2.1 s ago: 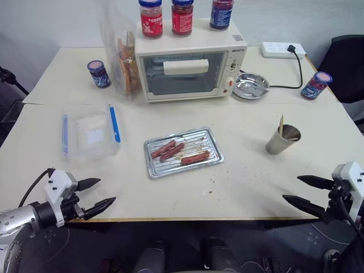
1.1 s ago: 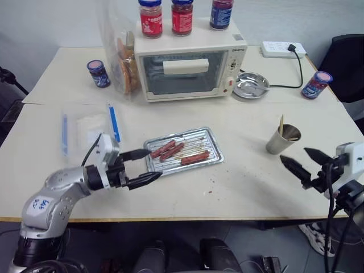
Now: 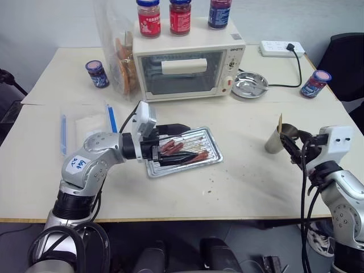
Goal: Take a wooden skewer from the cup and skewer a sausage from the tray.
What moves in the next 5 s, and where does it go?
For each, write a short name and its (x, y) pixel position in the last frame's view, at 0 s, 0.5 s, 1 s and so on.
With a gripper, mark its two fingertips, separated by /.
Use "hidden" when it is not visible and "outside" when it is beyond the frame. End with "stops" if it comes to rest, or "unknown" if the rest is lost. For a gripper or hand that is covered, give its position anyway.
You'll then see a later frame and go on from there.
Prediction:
wooden skewer: (279, 131) (274, 130) (292, 113) (229, 107) (204, 108) (198, 115) (198, 112) (192, 117) (159, 141) (143, 152) (141, 148)
left gripper: (191, 129)/(198, 154) (189, 121)/(198, 147) (185, 123)/(191, 150) (188, 113)/(196, 137) (191, 109)/(198, 127) (196, 109)/(200, 119) (197, 109)/(199, 114) (188, 115)/(189, 118) (153, 140)/(154, 143) (137, 150)/(137, 153) (135, 146)/(135, 149)
right gripper: (295, 130)/(280, 134) (286, 127)/(283, 129) (308, 97)/(307, 100) (254, 88)/(252, 90) (230, 89)/(228, 92) (222, 97)/(221, 99) (222, 94)/(221, 98) (220, 99)/(217, 109) (207, 130)/(204, 146) (196, 148)/(195, 166) (194, 148)/(194, 164)

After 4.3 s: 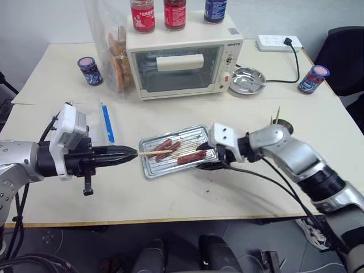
wooden skewer: (143, 154) (141, 149) (140, 145) (139, 142) (140, 141) (140, 140) (146, 158) (155, 156) (161, 156) stops
red sausage: (192, 157) (191, 157) (191, 156) (190, 157) (190, 156) (190, 155) (208, 153) (209, 158) (207, 160) (205, 159) (204, 155)
left gripper: (138, 152)/(138, 155) (136, 148)/(136, 151) (134, 144)/(134, 147) (134, 141)/(134, 144) (134, 140)/(135, 143) (134, 139)/(135, 142) (140, 156)/(140, 159) (150, 154)/(150, 158) (155, 153)/(156, 156) stops
right gripper: (196, 148)/(196, 167) (195, 148)/(194, 165) (193, 148)/(193, 163) (191, 150)/(191, 163) (191, 150)/(191, 161) (192, 151)/(192, 160) (212, 149)/(213, 158) (215, 153)/(216, 164) (214, 155)/(214, 165) (211, 154)/(211, 165) (210, 151)/(210, 161)

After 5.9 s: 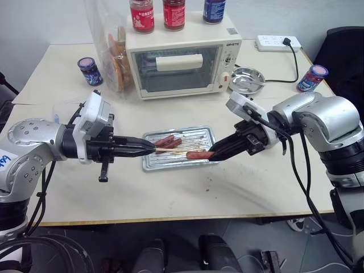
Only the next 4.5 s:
wooden skewer: (161, 150) (160, 150) (158, 150) (158, 149) (161, 148) (164, 149) (166, 149) (138, 147) (64, 118) (89, 134)
red sausage: (203, 155) (204, 152) (205, 151) (204, 150) (200, 150) (195, 150) (189, 151) (159, 142) (74, 109) (92, 122)
left gripper: (155, 147)/(155, 151) (154, 147)/(154, 151) (152, 147)/(152, 151) (153, 146)/(153, 150) (156, 146)/(156, 149) (158, 147)/(158, 150) (160, 148)/(161, 151) (133, 147)/(134, 150) (60, 123)/(63, 125) (69, 121)/(77, 119)
right gripper: (209, 150)/(209, 160) (210, 148)/(209, 157) (211, 146)/(210, 155) (210, 146)/(209, 155) (205, 144)/(205, 155) (200, 138)/(201, 152) (196, 133)/(197, 148) (196, 110)/(193, 127) (189, 105)/(180, 127) (190, 107)/(179, 130)

